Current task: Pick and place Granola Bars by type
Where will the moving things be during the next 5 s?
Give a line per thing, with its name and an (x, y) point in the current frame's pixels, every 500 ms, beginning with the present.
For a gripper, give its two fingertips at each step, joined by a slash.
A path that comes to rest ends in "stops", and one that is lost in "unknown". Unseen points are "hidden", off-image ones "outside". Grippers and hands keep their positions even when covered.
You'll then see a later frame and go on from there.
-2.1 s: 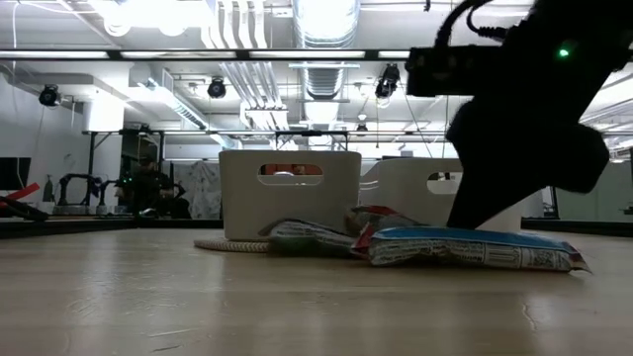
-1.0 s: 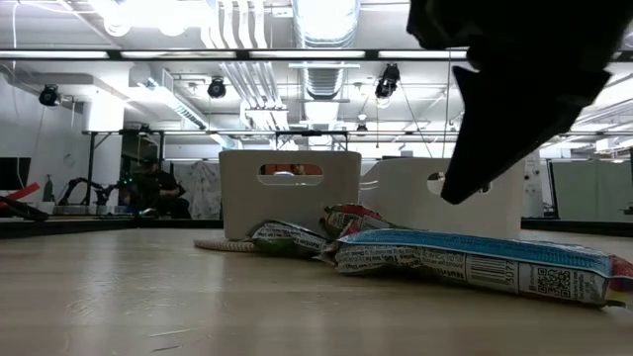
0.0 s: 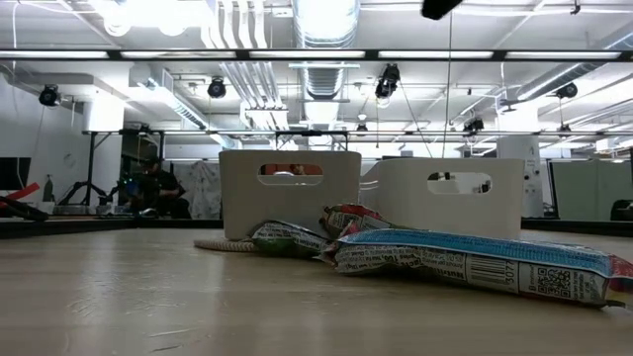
robot's right gripper: (427, 3)/(428, 16) (438, 114)/(447, 134) (402, 190)/(419, 199) (420, 228)/(431, 232) (426, 241)/(435, 241) (410, 188)/(419, 204) outside/(498, 46) (474, 108)/(490, 127) (455, 163)/(474, 172) (409, 197)/(429, 198) (418, 239)/(435, 236)

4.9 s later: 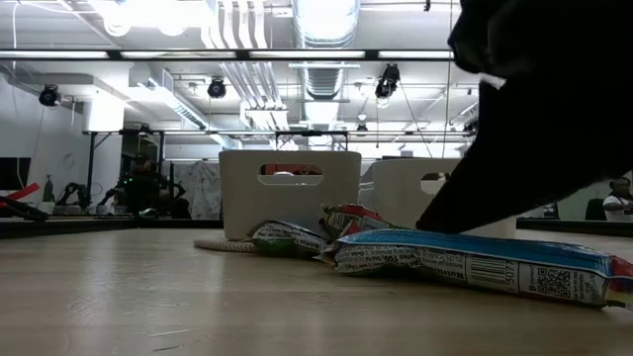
granola bar with red, green and blue wrapper: (413, 232) (414, 234) (414, 235) (408, 221) (398, 153) (378, 80) (340, 77) (316, 79) (301, 103) (287, 132) (274, 161)
robot's right gripper: (416, 232)/(433, 231) (424, 270)/(436, 261) (427, 275)/(436, 268) (424, 270)/(428, 266) (399, 176)/(403, 179) (390, 80)/(393, 83) (331, 89)/(336, 92) (307, 82)/(313, 88) (294, 66)/(299, 73) (291, 89)/(299, 99) (256, 108)/(278, 138)

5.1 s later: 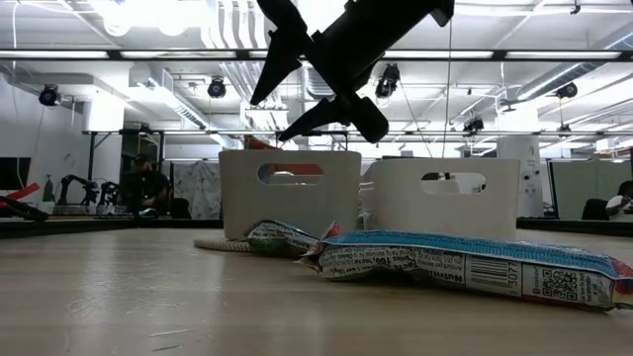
robot's left gripper: outside outside outside outside outside (324, 92)/(298, 86) (334, 150)/(301, 151) (366, 156)/(336, 159) (380, 168)/(347, 176) (374, 195)/(343, 203) (387, 215)/(361, 223)
robot's right gripper: (255, 106)/(278, 138) (256, 54)/(281, 88) outside outside outside outside outside outside outside outside outside

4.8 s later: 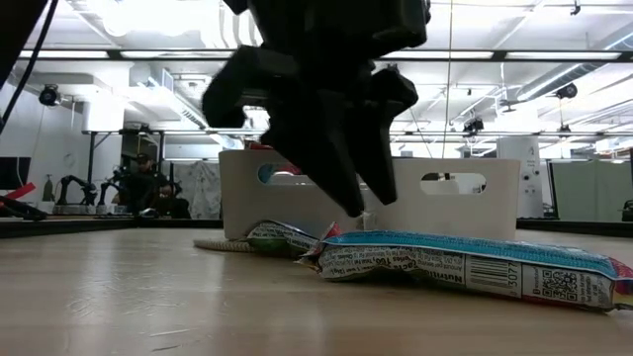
granola bar with green and orange wrapper: (318, 242) (318, 242) (318, 242) (318, 242) (321, 240) (321, 240) (330, 231) (338, 222) (405, 107) (428, 56) (429, 53)
robot's left gripper: (385, 201)/(358, 210) (386, 221)/(359, 230) (382, 234)/(352, 245) (386, 249)/(356, 263) (379, 252)/(359, 261) (375, 253)/(358, 261) (383, 234)/(369, 239) (387, 217)/(374, 221) (457, 85)/(451, 81) (475, 9)/outside (455, 34)/(459, 24)

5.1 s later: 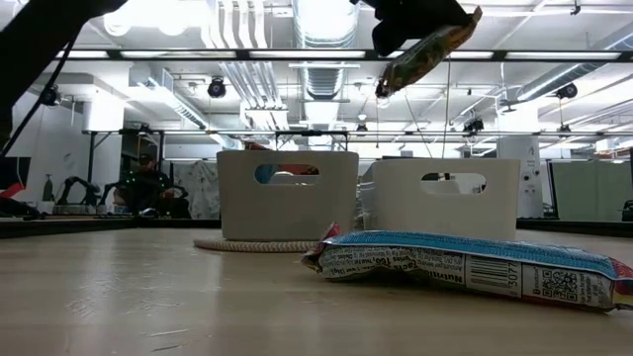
granola bar with green and orange wrapper: (428, 54) (449, 52) (455, 144) hidden hidden hidden hidden hidden hidden hidden hidden
robot's left gripper: (455, 35)/(460, 25) (465, 38)/(471, 27) (453, 130)/(464, 120) (436, 148)/(447, 139) (459, 103)/(470, 91) (484, 18)/outside outside outside outside outside outside
robot's right gripper: outside outside outside outside outside outside outside outside outside outside outside/(487, 42)

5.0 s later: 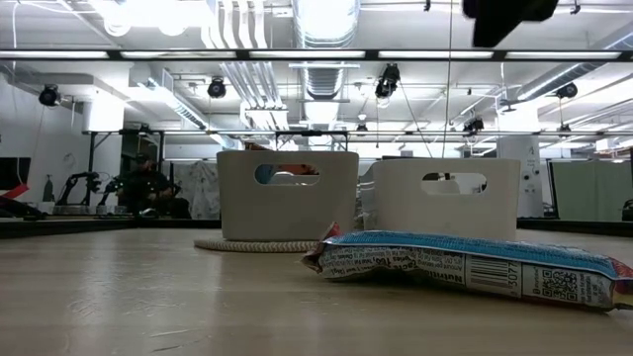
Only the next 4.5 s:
granola bar with blue, red and yellow wrapper: (472, 267) (472, 267) (472, 267) (469, 266) (467, 264) (408, 200) (349, 135) (316, 105) (300, 98) (285, 91)
robot's right gripper: outside/(487, 42) (490, 112)/(470, 159) (466, 218)/(452, 229) (474, 272)/(461, 265) (485, 291)/(474, 281) (476, 281)/(473, 278) (353, 156)/(358, 163) (278, 67)/(285, 75) (248, 59)/(256, 66) (275, 93)/(283, 97)

